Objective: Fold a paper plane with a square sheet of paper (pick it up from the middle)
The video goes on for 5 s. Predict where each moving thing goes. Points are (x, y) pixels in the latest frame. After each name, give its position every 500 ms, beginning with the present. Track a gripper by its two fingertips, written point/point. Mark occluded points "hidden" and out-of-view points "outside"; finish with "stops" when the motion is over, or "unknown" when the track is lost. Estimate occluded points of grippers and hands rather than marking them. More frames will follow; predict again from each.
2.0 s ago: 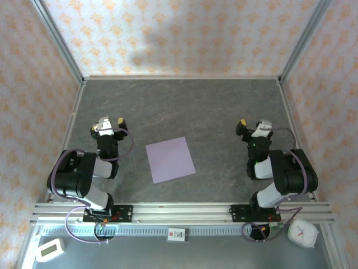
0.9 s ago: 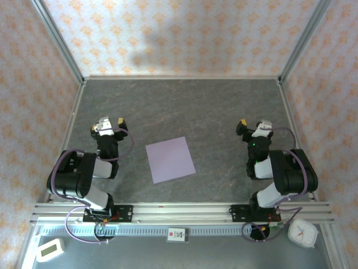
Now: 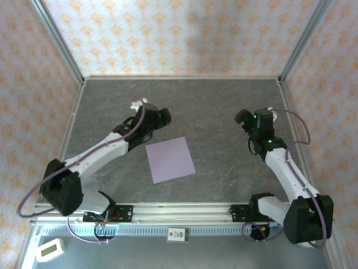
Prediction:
robot's left gripper: (146, 121)/(165, 113) (162, 151)/(181, 146) (163, 157)/(182, 151) (161, 159)/(180, 154) (162, 159)/(178, 155) (159, 159)/(176, 156) (158, 148)/(177, 144) (153, 154)/(173, 153) (156, 155)/(172, 154) (155, 156)/(174, 155) (153, 160)/(173, 159)
robot's right gripper: (242, 115)/(257, 128) (229, 126)/(242, 138) (226, 129)/(240, 141) stops

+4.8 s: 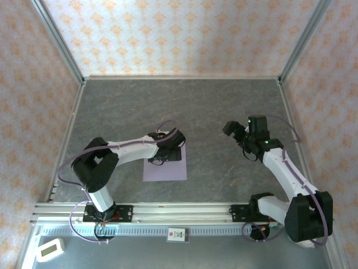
purple square sheet of paper: (165, 161) (165, 161) (172, 151) (184, 139) (191, 147) (185, 147) (178, 148) (173, 148) (174, 148) (172, 148) (171, 148)
robot's left gripper: (155, 156)/(175, 155) (156, 160)/(172, 159) (164, 156)/(167, 156) (187, 134)/(188, 134) (189, 145)/(190, 145) (177, 145)/(184, 143) (168, 148)/(177, 145) (162, 147)/(172, 144) (161, 147)/(171, 144) (160, 147)/(171, 144) (157, 144)/(166, 139)
robot's right gripper: (226, 129)/(240, 141) (226, 129)/(240, 141) (226, 129)/(240, 141) (226, 130)/(240, 141) (224, 132)/(238, 144) (206, 137)/(219, 146) (196, 139)/(208, 148) (184, 138)/(195, 145) (175, 139)/(182, 144) (175, 143)/(180, 145) (174, 144)/(175, 145)

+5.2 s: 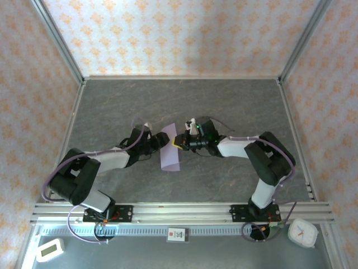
purple square sheet of paper: (170, 149) (171, 150) (175, 148) (174, 150) (173, 152) (171, 152) (168, 154) (168, 154) (169, 153) (172, 153) (171, 158)
robot's left gripper: (159, 144)/(168, 138) (161, 142)/(170, 136) (169, 140)/(175, 133) (163, 141)/(172, 134) (158, 147)/(170, 142) (163, 147)/(173, 141) (163, 147)/(172, 141) (155, 145)/(166, 138) (160, 149)/(170, 142) (164, 148)/(173, 140) (163, 148)/(173, 141)
robot's right gripper: (172, 143)/(172, 144) (174, 145)/(175, 145) (178, 142)/(178, 142) (179, 148)/(179, 148) (178, 149)/(178, 149) (174, 146)/(177, 150) (172, 149)/(174, 151) (173, 151)/(175, 153) (169, 151)/(172, 154) (169, 150)/(169, 150) (169, 150)/(172, 153)

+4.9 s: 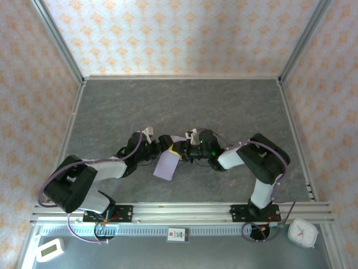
purple square sheet of paper: (171, 157) (173, 161) (175, 164) (175, 162) (177, 149) (179, 151) (178, 150) (177, 150) (177, 150) stops
robot's left gripper: (164, 148)/(173, 140) (162, 150)/(172, 143) (161, 150)/(171, 143) (160, 155)/(170, 148) (164, 157)/(174, 150) (167, 155)/(176, 147) (169, 153)/(178, 146) (163, 149)/(173, 141) (169, 142)/(179, 134) stops
robot's right gripper: (169, 149)/(171, 153) (171, 153)/(174, 156) (174, 155)/(176, 157) (177, 162)/(178, 163) (175, 144)/(177, 145) (180, 154)/(182, 155) (176, 151)/(176, 151) (177, 151)/(177, 152) (176, 150)/(180, 152) (178, 145)/(180, 147) (177, 147)/(177, 148)

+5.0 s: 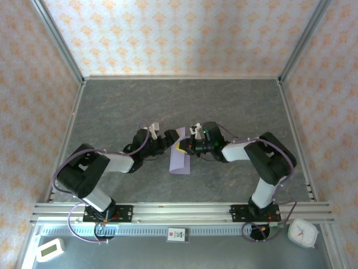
purple square sheet of paper: (180, 151) (180, 152) (181, 152) (178, 151) (175, 150) (174, 150) (169, 150) (160, 150) (151, 150) (144, 148) (144, 149)
robot's left gripper: (171, 143)/(180, 135) (169, 144)/(179, 136) (165, 148)/(177, 142) (165, 150)/(177, 144) (166, 151)/(177, 145) (165, 151)/(177, 143) (166, 148)/(177, 140) (144, 123)/(155, 114) (147, 135)/(161, 126) (145, 141)/(164, 136) (139, 147)/(158, 142)
robot's right gripper: (177, 147)/(177, 148) (177, 149)/(177, 150) (178, 149)/(182, 152) (180, 150)/(180, 150) (176, 148)/(178, 149) (175, 147)/(178, 150) (173, 145)/(174, 145) (165, 134)/(165, 134) (176, 144)/(185, 150) (188, 139)/(199, 145) (189, 138)/(199, 144)

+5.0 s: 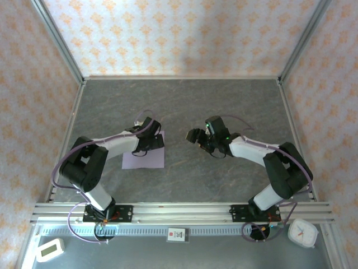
purple square sheet of paper: (144, 149) (144, 150) (144, 150) (145, 150) (151, 151) (151, 151) (151, 151) (151, 151) (151, 151) (153, 143) (167, 132)
robot's left gripper: (139, 146)/(158, 142) (138, 146)/(157, 143) (137, 148)/(156, 147) (141, 149)/(157, 147) (146, 142)/(162, 140) (144, 141)/(163, 140) (147, 151)/(161, 138) (152, 156)/(158, 138) (152, 156)/(157, 138) (150, 151)/(161, 137) (169, 138)/(187, 138)
robot's right gripper: (189, 138)/(199, 144) (189, 137)/(199, 143) (188, 137)/(199, 143) (189, 136)/(200, 143) (190, 137)/(200, 144) (190, 137)/(201, 143) (190, 137)/(201, 143) (192, 138)/(203, 145) (195, 139)/(205, 146) (197, 138)/(208, 145) (204, 135)/(213, 143)

